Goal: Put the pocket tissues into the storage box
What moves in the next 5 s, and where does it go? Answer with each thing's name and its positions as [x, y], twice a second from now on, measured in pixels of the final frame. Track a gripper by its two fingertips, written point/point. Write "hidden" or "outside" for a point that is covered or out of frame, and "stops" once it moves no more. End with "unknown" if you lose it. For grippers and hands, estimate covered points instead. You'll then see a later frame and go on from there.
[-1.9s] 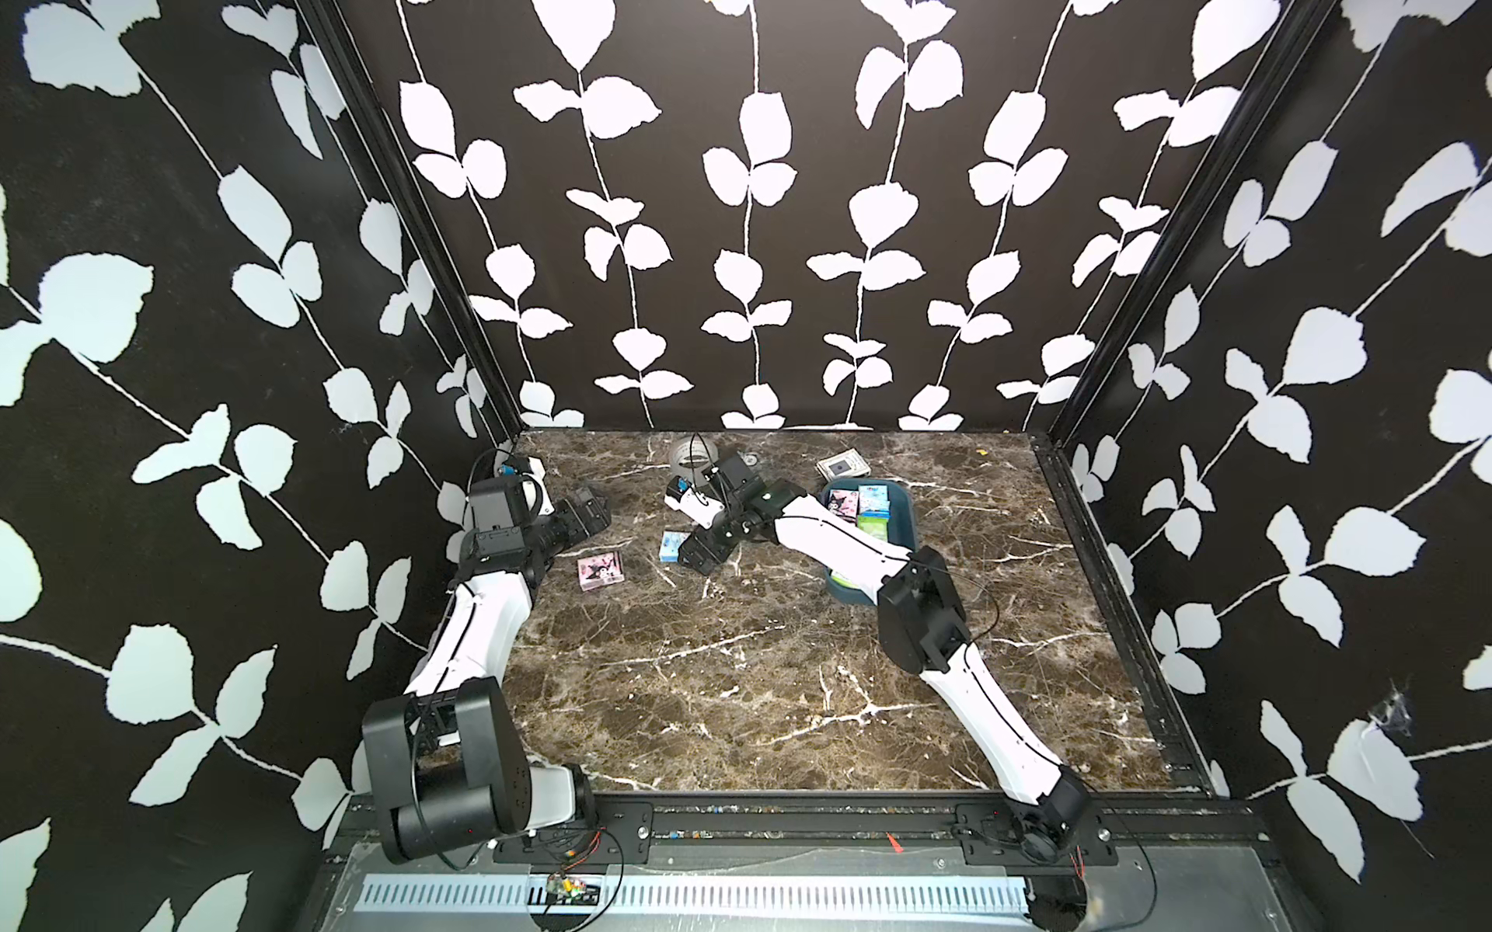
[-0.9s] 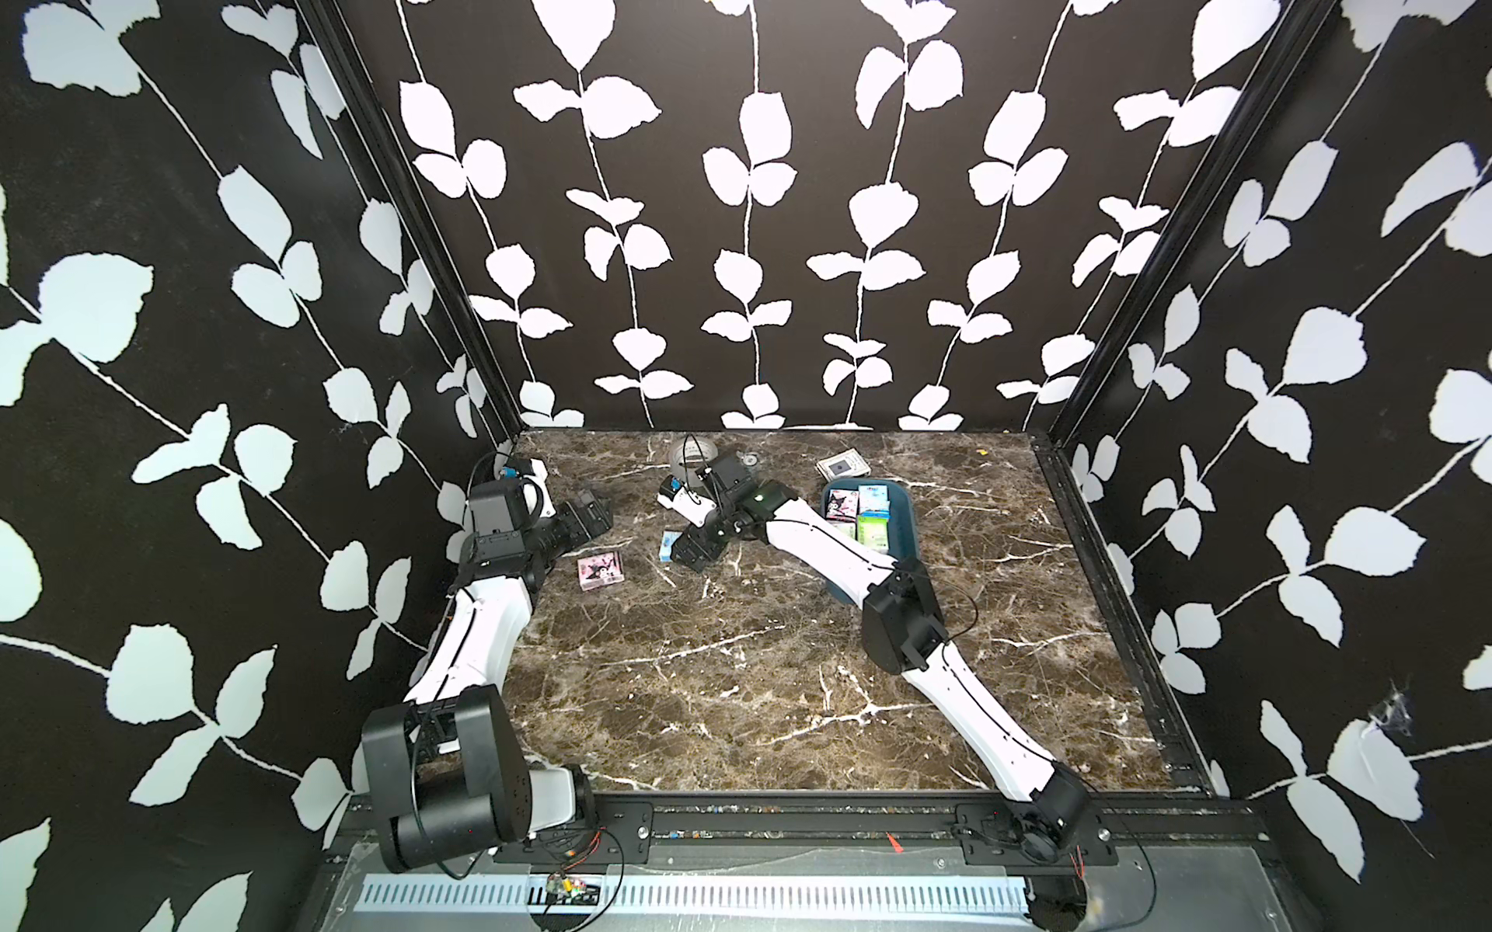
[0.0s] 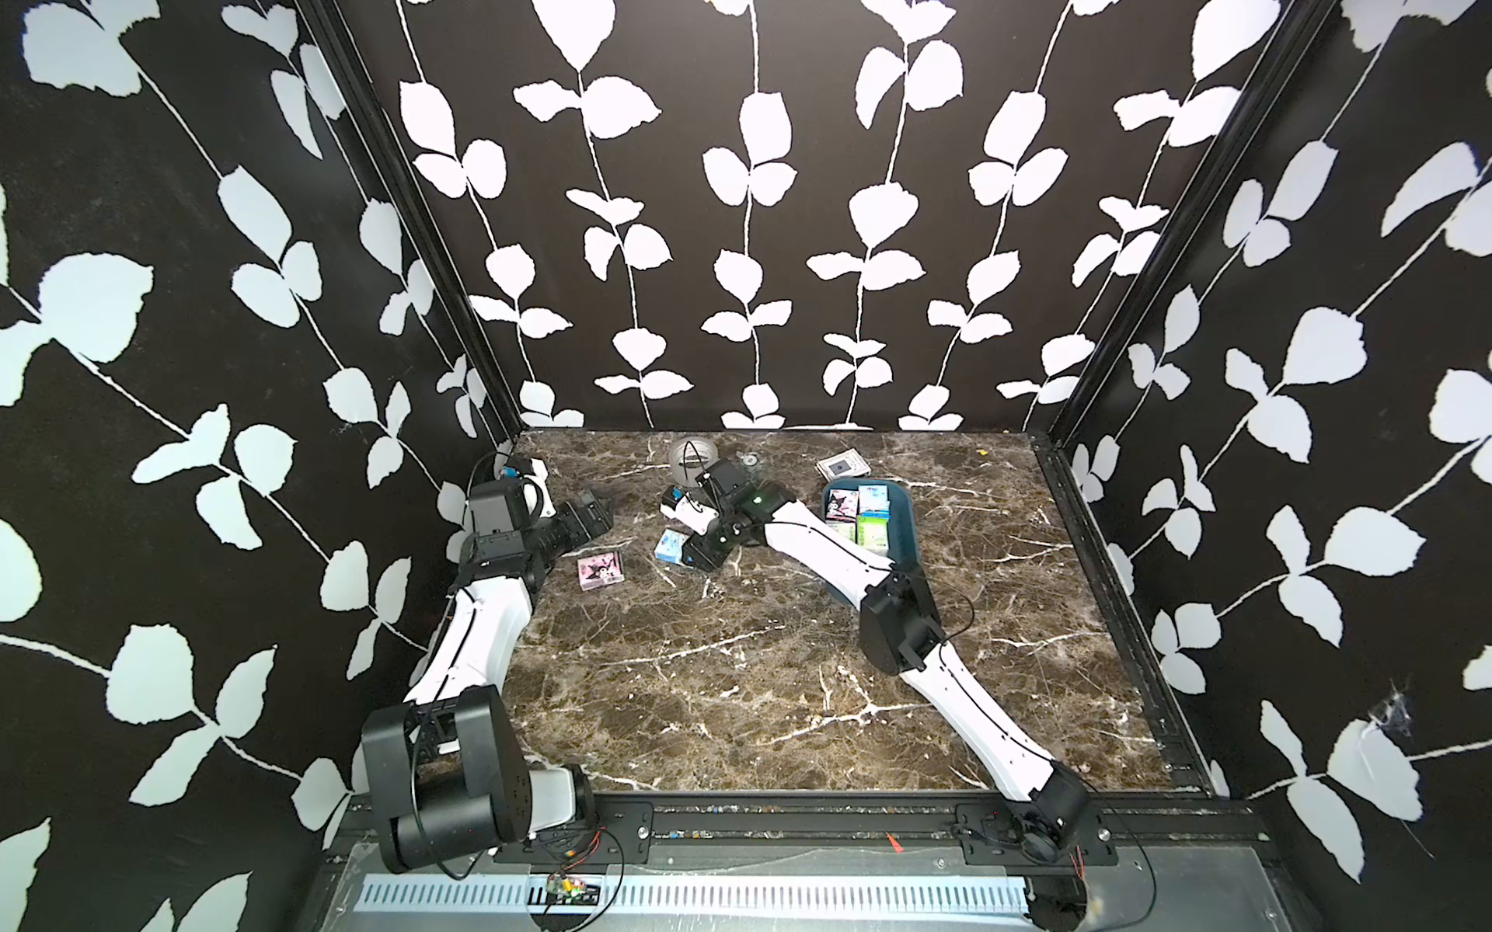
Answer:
light blue tissue pack: [671, 548] [669, 541] [716, 509] [814, 495] [880, 520] [886, 555] [884, 576] stops
robot's left gripper: [569, 519]/[612, 498] [567, 516]/[611, 496] [599, 497]/[645, 483] [664, 490]/[707, 484] stops
robot's right gripper: [684, 562]/[698, 543] [686, 549]/[693, 540] [711, 510]/[719, 503] [842, 519]/[851, 515] [893, 536]/[904, 533] [891, 570]/[902, 567] [879, 587]/[894, 585] [867, 586]/[899, 582] [875, 565]/[901, 564] [880, 584]/[887, 584] [865, 509]/[881, 508]

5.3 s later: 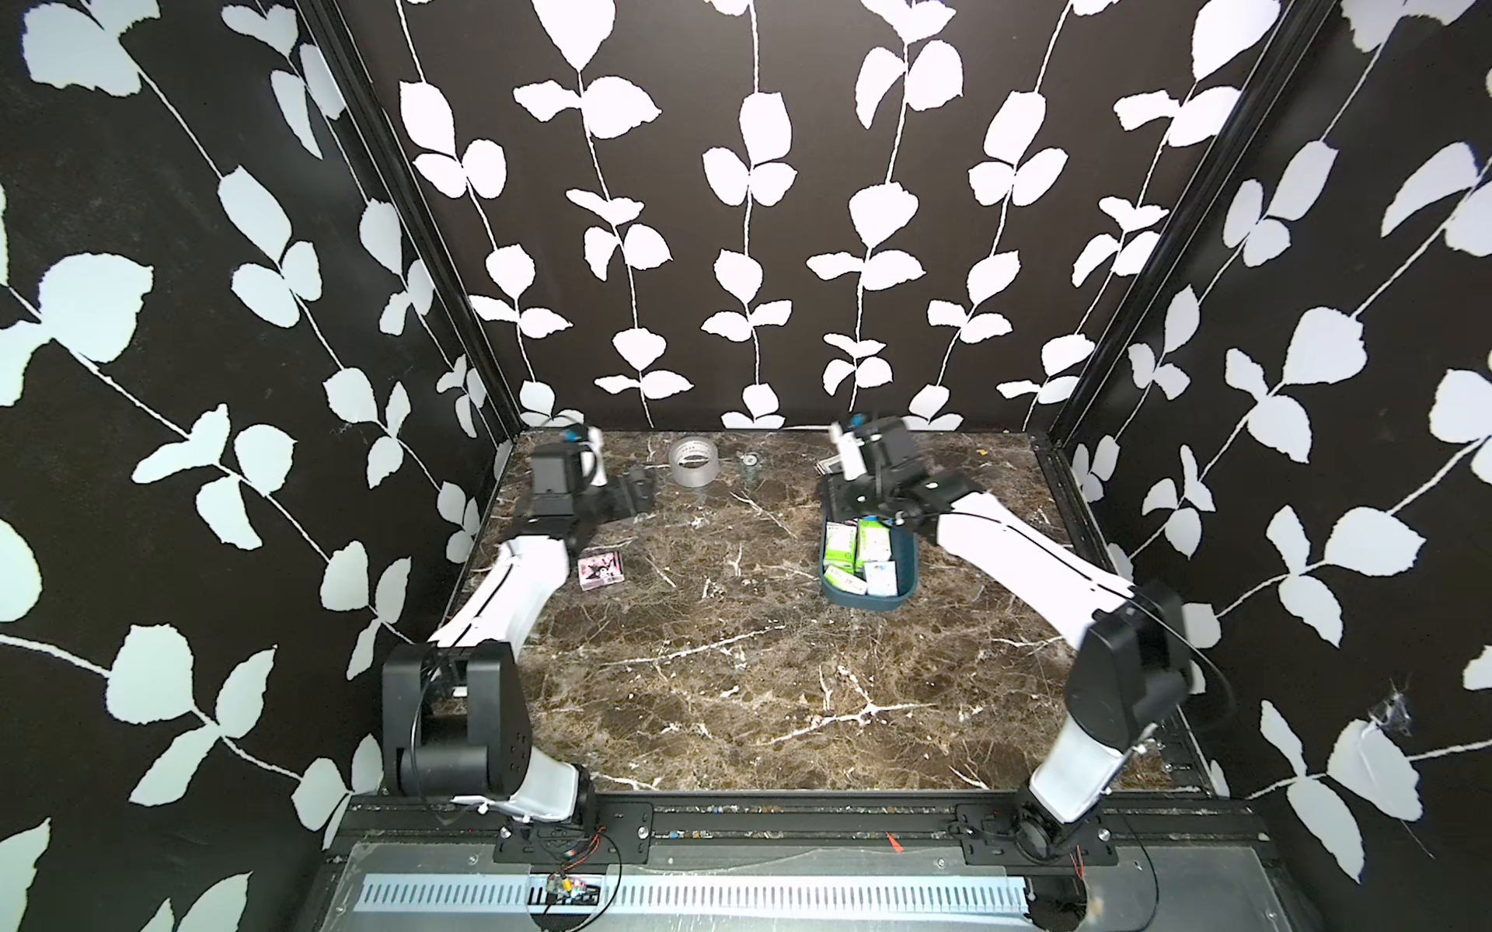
robot's left gripper: [606, 488]/[654, 476] [542, 520]/[588, 492] [540, 544]/[583, 510] stops
robot's right gripper: [817, 493]/[842, 488] [672, 524]/[703, 506] [617, 549]/[645, 531] [609, 572]/[639, 555] [598, 572]/[627, 554] [597, 581]/[622, 565] [612, 578]/[615, 575] [621, 576]/[629, 570] [593, 549]/[621, 535] [593, 577]/[614, 564] [606, 572]/[607, 571]

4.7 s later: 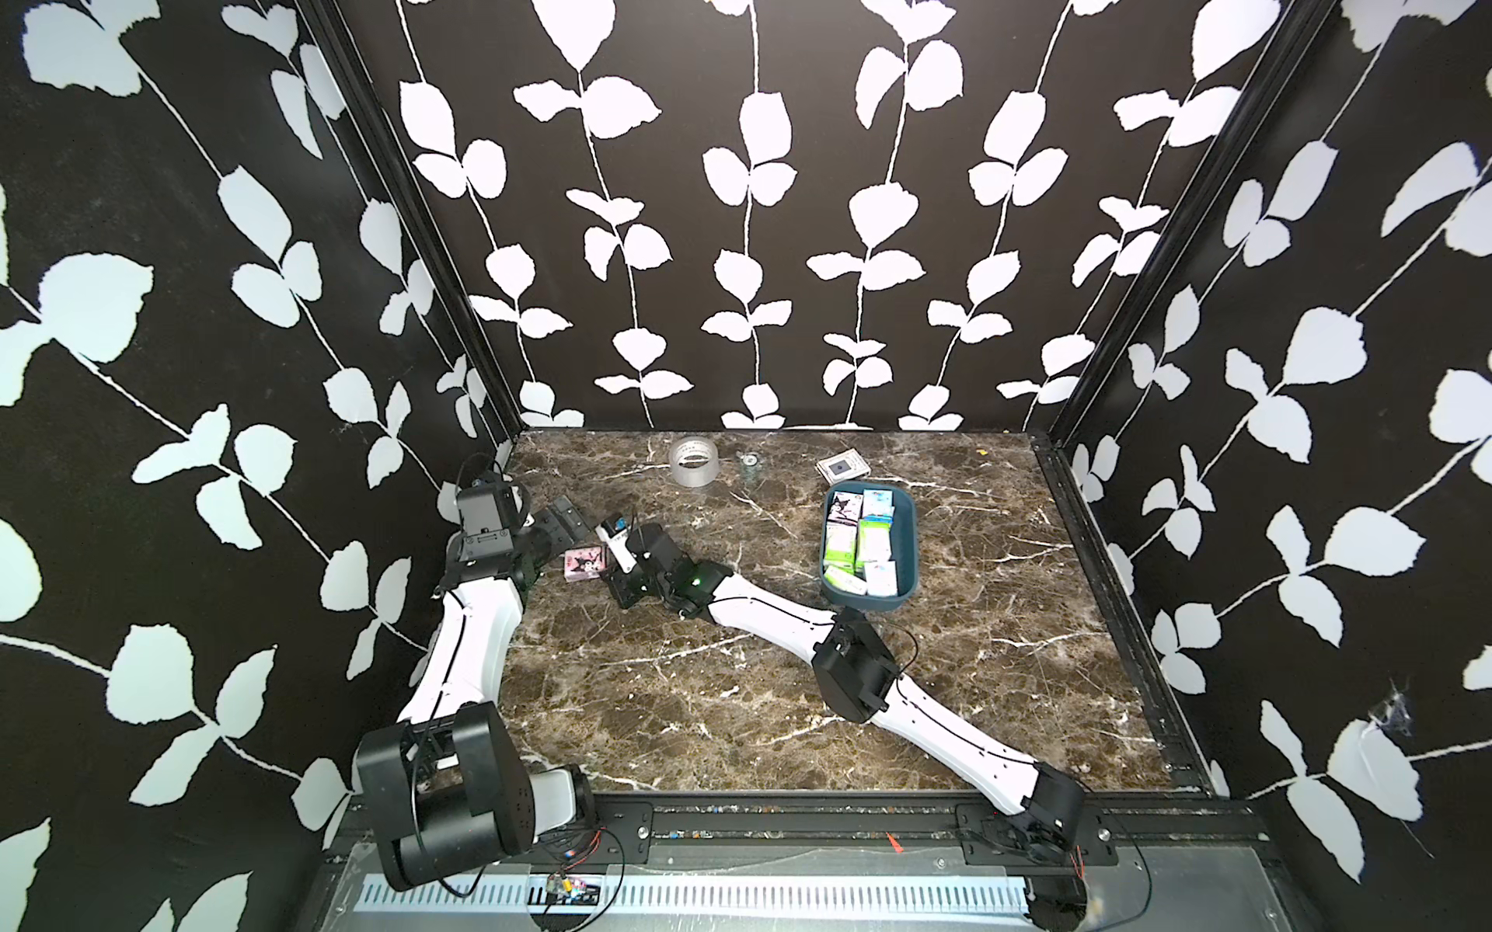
pink tissue pack: [585, 564] [583, 564] [583, 564] [583, 564] [585, 562] [588, 560] [592, 557] [641, 522] [701, 479] [720, 475] [728, 481]
robot's left gripper: [536, 540]/[581, 509] [539, 551]/[585, 519] [560, 573]/[602, 539] [556, 578]/[600, 548] [567, 574]/[611, 548] [574, 571]/[610, 553] [582, 568]/[612, 553] [653, 499]/[668, 481] [700, 475]/[723, 482] [695, 481]/[723, 507] [708, 479]/[734, 507]
robot's right gripper: [601, 576]/[608, 570] [621, 573]/[624, 571] [704, 468]/[733, 455] [722, 516]/[751, 503] [730, 515]/[760, 503] [737, 515]/[768, 503] [748, 520]/[779, 508] [784, 491]/[810, 490] [800, 425]/[818, 440] [776, 450]/[803, 453] [749, 456]/[770, 462]

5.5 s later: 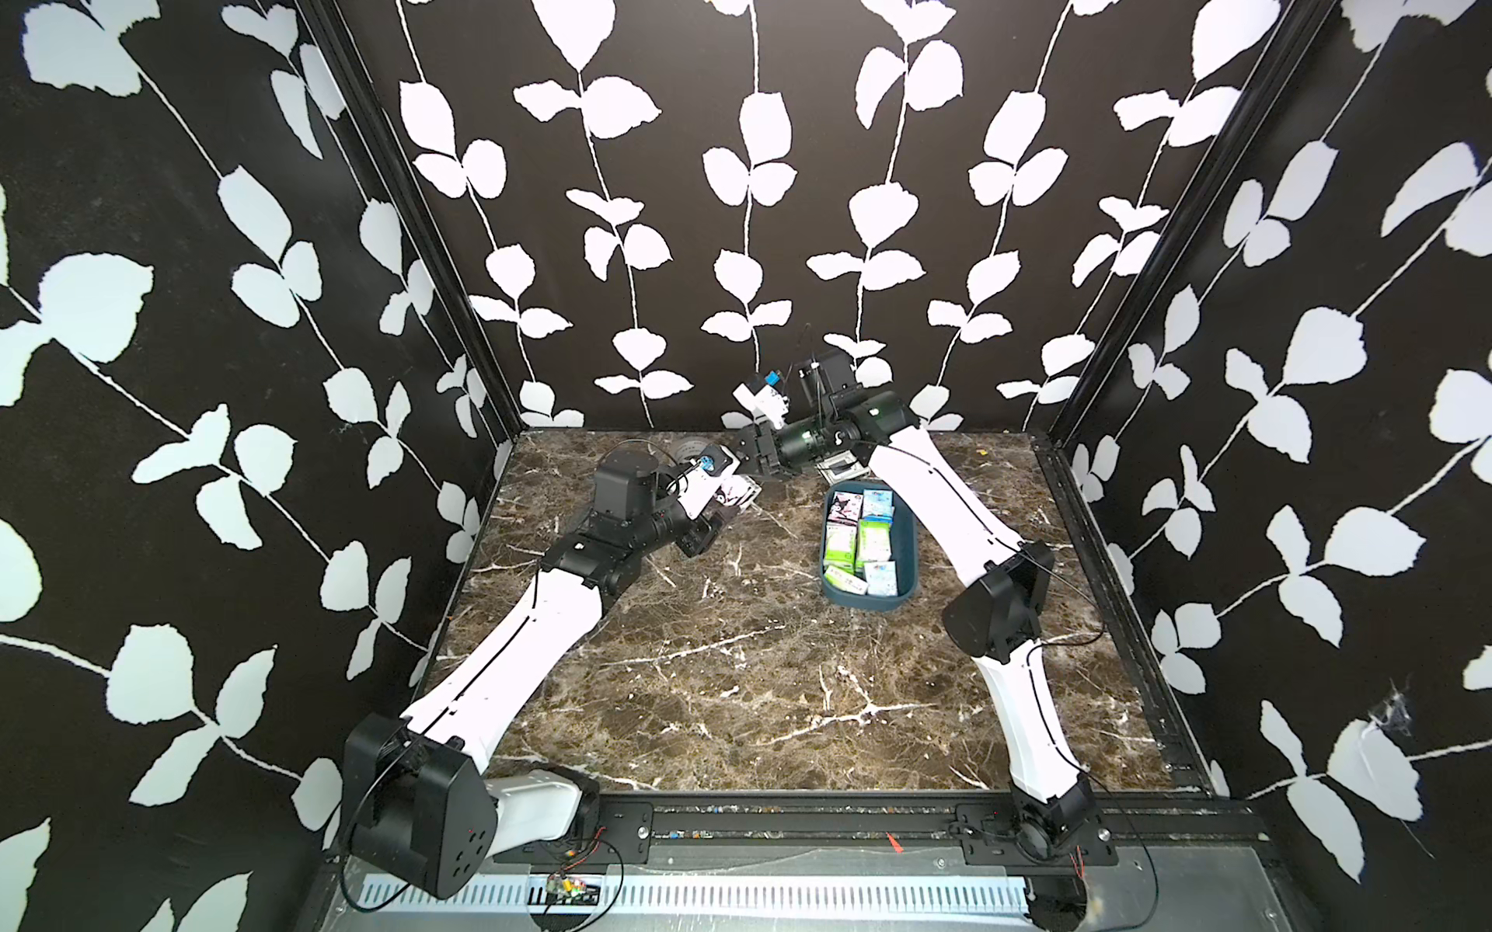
pink tissue pack: [737, 487] [803, 493] [867, 507] [910, 541] stops
robot's left gripper: [714, 479]/[740, 507] [701, 470]/[745, 513] [686, 473]/[735, 504] [685, 473]/[734, 504] [681, 478]/[730, 508] [678, 479]/[728, 510] [662, 478]/[714, 503] [573, 504]/[631, 502] [548, 552]/[606, 545] [568, 557]/[624, 555] [568, 554]/[624, 552]
robot's right gripper: [714, 467]/[732, 474] [729, 471]/[732, 472] [873, 495]/[879, 496] [903, 524]/[910, 524] [896, 526]/[903, 526] [887, 522]/[904, 523] [887, 516]/[921, 518] [941, 517]/[1002, 519] [981, 543]/[1042, 551] [972, 562]/[1031, 565] [959, 560]/[1016, 560]

